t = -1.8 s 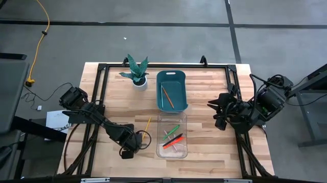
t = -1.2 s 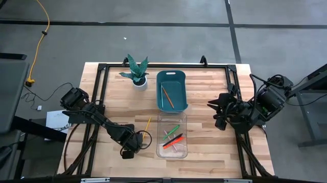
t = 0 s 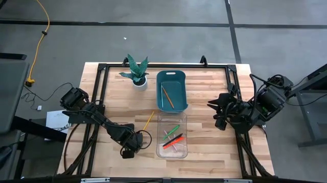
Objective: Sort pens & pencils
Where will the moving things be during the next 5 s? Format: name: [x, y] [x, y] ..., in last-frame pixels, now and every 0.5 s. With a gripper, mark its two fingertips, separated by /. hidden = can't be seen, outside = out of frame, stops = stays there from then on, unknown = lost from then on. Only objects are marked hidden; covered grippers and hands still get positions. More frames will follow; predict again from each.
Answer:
dark pencil: hidden hidden hidden hidden [145, 119] [155, 107] [166, 95] hidden hidden [175, 102] [175, 102]
robot's left gripper: [132, 144]/[132, 144] [132, 144]/[132, 144] [133, 140]/[133, 140] [138, 134]/[138, 134] [144, 117]/[144, 118] [155, 98]/[155, 98] [162, 94]/[163, 94] [168, 89]/[168, 89] [168, 88]/[169, 90] [163, 93]/[164, 94] [152, 107]/[152, 108]

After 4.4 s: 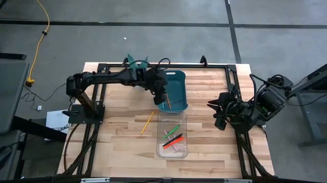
robot's left gripper: [165, 91]/[166, 93] [154, 104]/[154, 106] [150, 113]/[151, 115] [146, 123]/[146, 125] [144, 129]/[144, 130] [142, 130]/[143, 131] [143, 129]/[144, 131] [144, 128]/[144, 130] [144, 129]/[145, 131] [141, 128]/[143, 132] [140, 129]/[141, 131]

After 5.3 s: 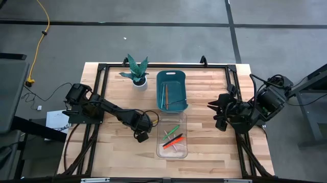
yellow pencil: [147, 127] [146, 126] [144, 125] [141, 123] [142, 116] [151, 100] [160, 90] [169, 83] [170, 83] [170, 84] [169, 88]
robot's left gripper: [139, 130]/[139, 130] [139, 130]/[139, 131] [133, 129]/[133, 129] [132, 127]/[132, 127] [131, 123]/[131, 123] [141, 110]/[141, 110] [151, 98]/[151, 98] [164, 93]/[164, 93] [164, 93]/[165, 93] [163, 95]/[164, 95] [164, 93]/[167, 95]

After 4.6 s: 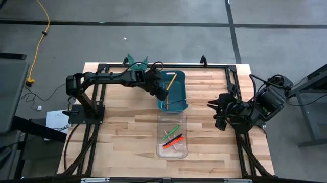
yellow pencil: [170, 84] [169, 88] [168, 92] stops
robot's left gripper: [163, 94]/[164, 95] [165, 94]/[168, 97] [158, 85]/[158, 90] [117, 82]/[116, 89] [103, 91]/[101, 98] [92, 80]/[91, 87] [92, 86]/[91, 94] [101, 96]/[100, 103] [101, 102]/[99, 109] [112, 118]/[109, 124] [114, 131]/[110, 136]
robot's right gripper: [207, 104]/[208, 103] [207, 104]/[208, 103] [209, 103]/[210, 102] [230, 88]/[229, 86] [266, 84]/[264, 81] [273, 68]/[271, 66] [268, 62]/[267, 60] [266, 55]/[265, 54] [262, 54]/[261, 53] [260, 53]/[259, 52] [258, 55]/[257, 54]

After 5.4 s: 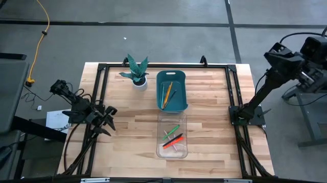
robot's left gripper: [115, 132]/[111, 136] [117, 133]/[116, 134] [118, 133]/[117, 134] [118, 134]/[117, 134] [118, 134]/[117, 134] [118, 132]/[118, 132] [127, 116]/[127, 117] [129, 104]/[129, 105] [129, 95]/[129, 96] [127, 90]/[128, 90] [127, 89]/[127, 90]
robot's right gripper: [265, 57]/[263, 56] [263, 61]/[262, 60] [260, 68]/[258, 66] [270, 69]/[269, 67] [273, 51]/[272, 49] [267, 42]/[266, 41] [268, 51]/[267, 50] [268, 75]/[267, 74] [256, 95]/[255, 93] [232, 109]/[230, 107] [219, 100]/[218, 98]

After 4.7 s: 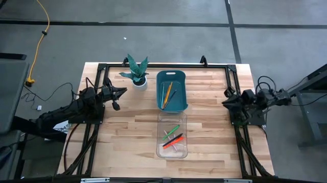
robot's right gripper: [223, 104]/[222, 103] [216, 97]/[216, 96] [214, 99]/[213, 98] [210, 103]/[210, 101] [206, 109]/[206, 108] stops

